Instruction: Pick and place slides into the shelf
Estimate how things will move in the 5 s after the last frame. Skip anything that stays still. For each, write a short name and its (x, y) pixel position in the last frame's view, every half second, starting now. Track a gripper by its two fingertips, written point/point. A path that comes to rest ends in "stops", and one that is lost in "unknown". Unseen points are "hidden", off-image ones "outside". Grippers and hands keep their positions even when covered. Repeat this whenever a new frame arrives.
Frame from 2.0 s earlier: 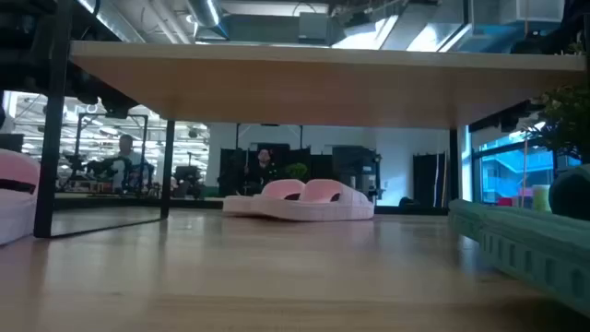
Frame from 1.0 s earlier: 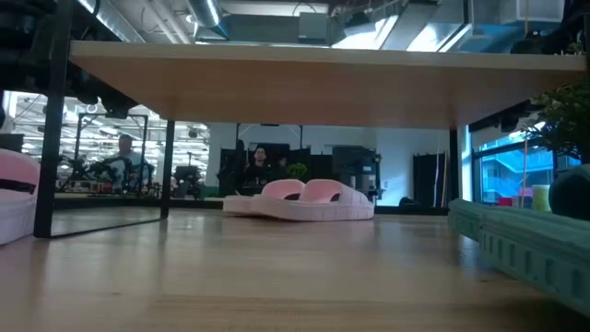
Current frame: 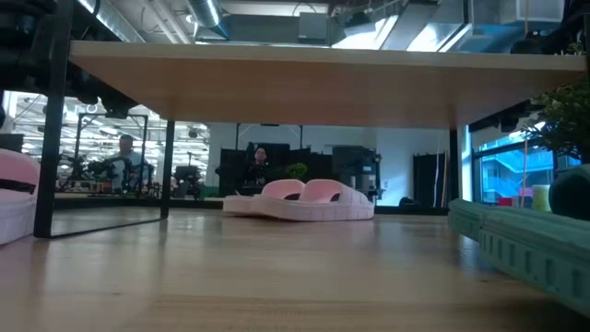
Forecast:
left gripper: (140, 103)/(160, 101) (140, 103)/(160, 101) (140, 103)/(160, 101) (140, 103)/(160, 101) (140, 103)/(160, 101) (136, 91)/(158, 83) (129, 70)/(154, 51) (123, 49)/(149, 20) outside outside outside

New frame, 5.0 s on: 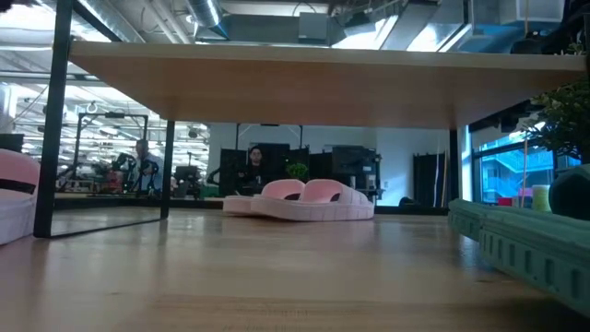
pink slide sandal: (11, 196) (11, 196) (11, 196) (11, 196) (11, 196) (11, 196) (15, 196) (19, 196) (22, 195) (23, 192) (24, 189)

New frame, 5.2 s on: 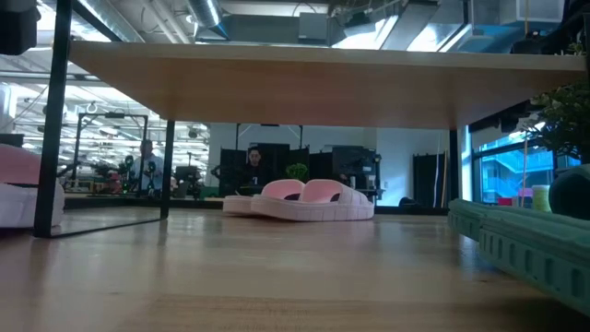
pink slide sandal: (24, 188) (24, 183) (23, 165) (14, 158) hidden hidden hidden (313, 17) (351, 21) (369, 23) (386, 24)

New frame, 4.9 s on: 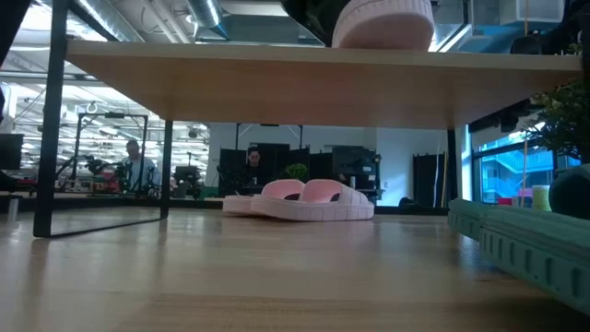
left gripper: (350, 53)/(367, 41) (354, 55)/(371, 42) (345, 53)/(374, 39) (350, 24)/(380, 13) outside outside outside outside outside outside outside

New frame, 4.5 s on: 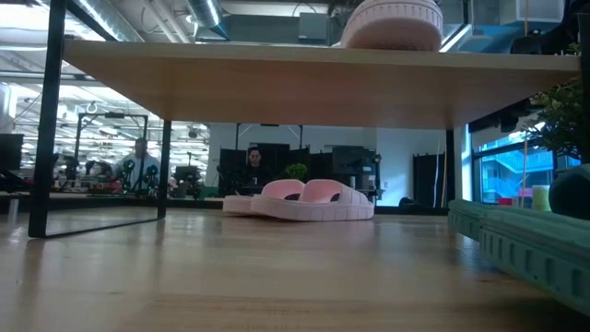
pink slide sandal: hidden hidden hidden hidden hidden (264, 22) (273, 31) (269, 38) (288, 39) stops
left gripper: outside outside outside outside outside outside outside (272, 44)/(289, 44) (282, 43)/(299, 43) (281, 42)/(302, 42) (275, 33)/(308, 33)

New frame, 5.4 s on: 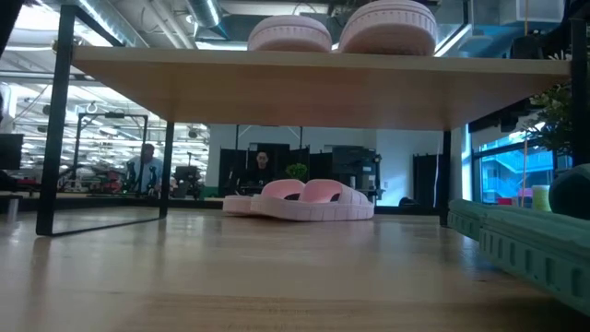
left gripper: outside outside outside outside outside outside outside outside (81, 33)/(94, 30) (83, 46)/(96, 43) (85, 61)/(100, 58)

